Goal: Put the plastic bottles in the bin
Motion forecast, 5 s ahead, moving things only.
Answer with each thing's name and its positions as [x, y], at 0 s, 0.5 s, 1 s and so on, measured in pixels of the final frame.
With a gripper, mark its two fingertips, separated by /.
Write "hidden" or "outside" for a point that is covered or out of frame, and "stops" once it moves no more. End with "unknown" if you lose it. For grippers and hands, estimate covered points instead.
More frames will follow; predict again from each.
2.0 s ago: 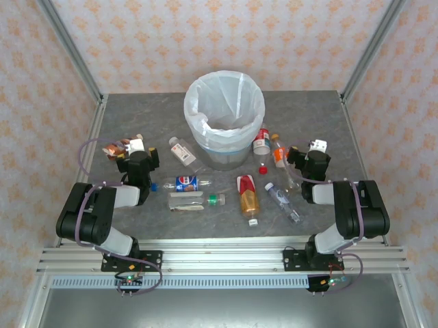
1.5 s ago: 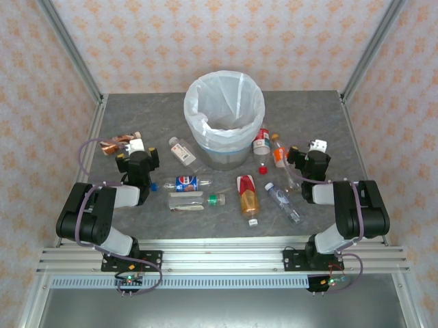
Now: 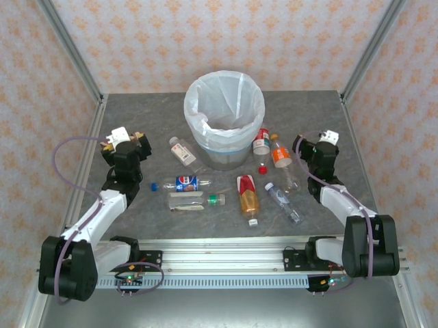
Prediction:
brown coffee bottle with cream cap: [122, 143] hidden hidden [122, 144] [121, 145] [122, 143] [125, 141] [136, 121] [147, 102] [181, 94] [232, 93]
robot's left gripper: [112, 146]/[138, 137] [112, 143]/[132, 124] [93, 131]/[117, 121] [107, 140]/[131, 142] [113, 143]/[135, 145] [111, 144]/[133, 147] [121, 148]/[135, 150] [129, 131]/[141, 132] [142, 121]/[155, 118] [175, 95]/[189, 94] [231, 102]/[244, 106]
robot's right gripper: [303, 137]/[326, 146] [299, 131]/[319, 141] [298, 134]/[318, 143] [300, 136]/[321, 146] [303, 136]/[324, 147] [302, 138]/[323, 149] [302, 139]/[324, 149] [288, 141]/[309, 148] [284, 144]/[304, 151] [281, 141]/[301, 150] [282, 141]/[301, 149]

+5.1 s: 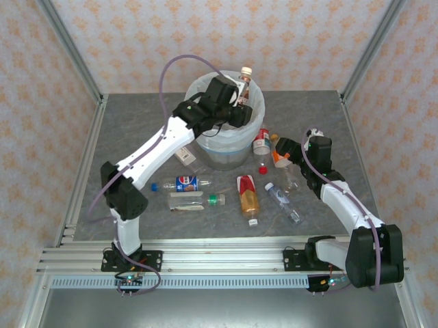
orange-label soda bottle: [284, 163] [284, 163] [284, 163] [284, 163] [283, 163] [285, 163] [288, 162] [293, 156] [294, 138] [294, 120] [270, 98]
robot's left gripper: [233, 107]/[246, 111] [223, 115]/[244, 119] [216, 106]/[243, 111] [194, 108]/[222, 109] [141, 120]/[168, 110] [140, 131]/[167, 120] [141, 135]/[168, 124] [147, 134]/[173, 124] stops
robot's right gripper: [281, 142]/[301, 150] [282, 147]/[303, 155] [281, 154]/[302, 161] [276, 156]/[298, 159] [273, 155]/[291, 156] [272, 156]/[291, 155] [279, 157]/[293, 156] [287, 149]/[301, 149] [294, 132]/[308, 136] [289, 107]/[301, 111] [272, 76]/[282, 79]

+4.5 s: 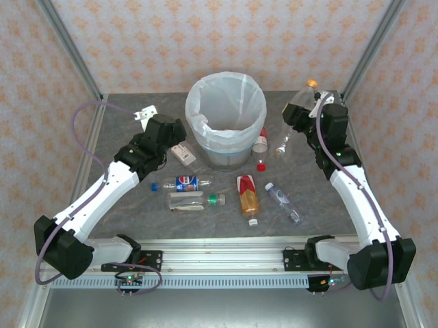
orange-label soda bottle: [294, 120] [270, 98] [246, 75] [225, 95] [221, 111] [219, 122] [222, 126] stops
robot's left gripper: [149, 134]/[175, 124] [149, 134]/[175, 124] [142, 135]/[168, 124] [147, 136]/[174, 127] [148, 137]/[175, 128] [152, 137]/[178, 129] [152, 139]/[177, 130] [153, 151]/[178, 142] [151, 177]/[176, 170] [167, 183]/[192, 185] [179, 192]/[202, 203]
robot's right gripper: [288, 106]/[301, 110] [271, 75]/[281, 79] [238, 60]/[249, 63] [213, 85]/[225, 86] [211, 106]/[222, 105] [207, 109]/[226, 105] [207, 109]/[228, 104] [215, 105]/[237, 98] [231, 117]/[254, 109] [244, 145]/[266, 134] [251, 154]/[274, 144]

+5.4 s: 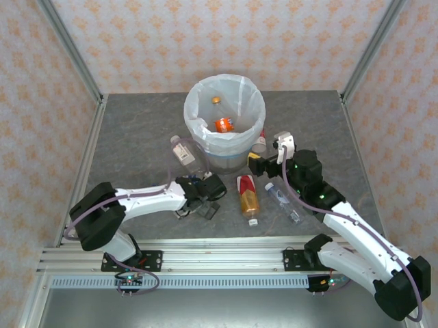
clear bottle with green neck band: [197, 201] [203, 204] [198, 201] [178, 175] [157, 148] [160, 116] [169, 86] [202, 75] [223, 88] [235, 104] [233, 125]
robot's left gripper: [189, 193]/[209, 207] [191, 202]/[207, 215] [189, 203]/[202, 210] [175, 187]/[189, 191] [153, 158]/[168, 154] [146, 131]/[159, 124] [168, 92]/[182, 88] [200, 85]/[214, 84] [218, 95]/[231, 97] [225, 107]/[244, 106] [224, 105]/[249, 101]
robot's right gripper: [252, 154]/[275, 144] [252, 153]/[275, 143] [252, 153]/[275, 144] [251, 150]/[275, 141] [250, 144]/[274, 136] [249, 140]/[273, 133] [250, 139]/[274, 132] [256, 141]/[281, 134] [256, 143]/[281, 137] [256, 146]/[281, 140] [260, 149]/[285, 145]

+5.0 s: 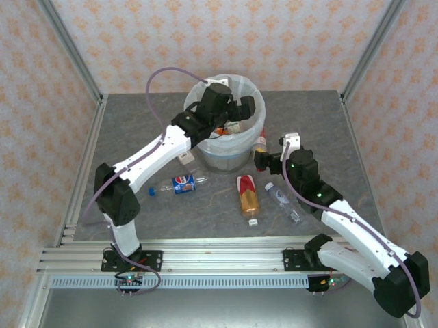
bluish water bottle with white cap: [284, 203] [284, 203] [284, 203] [284, 203] [284, 205] [285, 204] [285, 196] [286, 187] [287, 178] [282, 163] [277, 139]
robot's left gripper: [224, 105]/[249, 102] [212, 102]/[236, 98] [172, 118]/[198, 110] [153, 128]/[180, 117] [151, 129]/[177, 118] [149, 130]/[175, 119] [147, 132]/[173, 120] [145, 133]/[171, 121] [145, 137]/[170, 126] stops
robot's right gripper: [259, 149]/[285, 145] [264, 161]/[290, 160] [272, 178]/[297, 180] [267, 191]/[291, 192] [268, 200]/[291, 201] [275, 196]/[289, 197] [282, 189]/[294, 191] [284, 179]/[295, 183] [283, 165]/[294, 169] [279, 150]/[289, 152] [275, 123]/[285, 123]

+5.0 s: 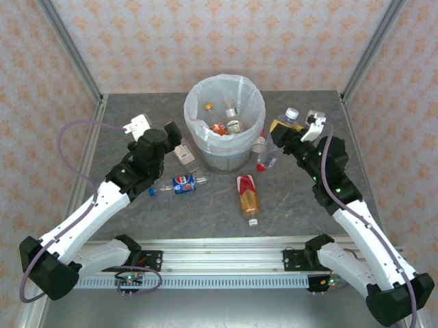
bluish water bottle with white cap: [277, 139] [264, 103] [232, 101] [222, 108] [214, 115] [210, 126] stops
robot's left gripper: [144, 137]/[169, 125] [143, 139]/[167, 126] [141, 141]/[166, 127] [139, 144]/[163, 130] [141, 146]/[165, 133] [144, 147]/[168, 134] [145, 148]/[169, 135] [152, 148]/[178, 143] [162, 153]/[188, 158] [168, 168]/[191, 181] [159, 175]/[178, 193]
robot's right gripper: [275, 122]/[285, 123] [258, 87]/[268, 88] [223, 85]/[233, 85] [205, 91]/[215, 92] [202, 106]/[212, 106] [201, 109]/[221, 109] [205, 100]/[229, 99] [222, 106]/[248, 104] [242, 120]/[269, 117] [251, 127]/[278, 125] [259, 130]/[287, 128]

